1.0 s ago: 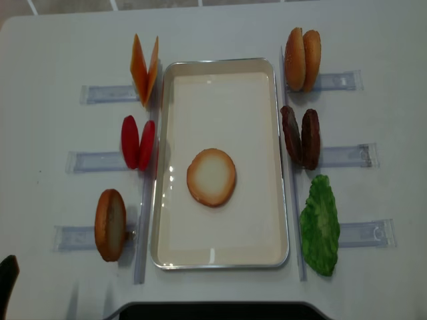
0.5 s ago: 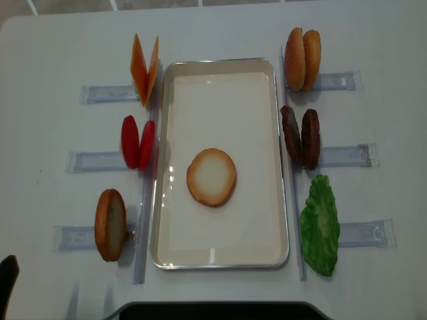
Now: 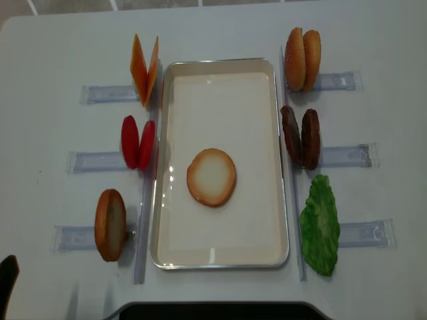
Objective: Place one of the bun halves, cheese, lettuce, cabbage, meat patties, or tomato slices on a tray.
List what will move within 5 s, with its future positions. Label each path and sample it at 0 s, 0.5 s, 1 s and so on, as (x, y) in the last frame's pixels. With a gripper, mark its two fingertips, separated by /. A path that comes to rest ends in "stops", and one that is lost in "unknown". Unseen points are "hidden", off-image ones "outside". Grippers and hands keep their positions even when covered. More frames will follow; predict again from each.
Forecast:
green lettuce leaf: (322, 223) (322, 223) (322, 223) (322, 223) (322, 223) (322, 223) (310, 208) (270, 145) (212, 141) (190, 160) (187, 161)
right gripper: outside outside outside outside outside (319, 210)/(339, 211) (313, 194)/(319, 194) (272, 131)/(278, 131) (217, 127)/(223, 127) (192, 147)/(197, 147) (189, 148)/(195, 148)

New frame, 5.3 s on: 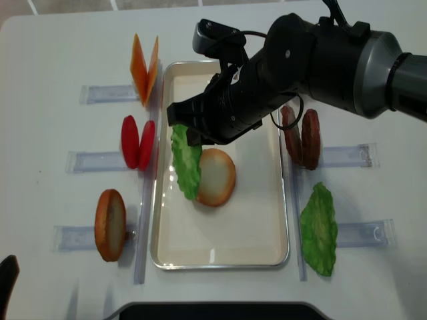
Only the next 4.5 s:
green lettuce leaf: (186, 159) (199, 168) (195, 174) (205, 178) stops
bun half with pale cut face: (211, 177) (210, 178) (198, 183) stops
right gripper: (189, 145)/(195, 145) (198, 154)/(203, 154) (197, 157)/(202, 158) (208, 160)/(238, 154) (288, 122)/(320, 117) (370, 82)/(404, 79) outside outside outside outside

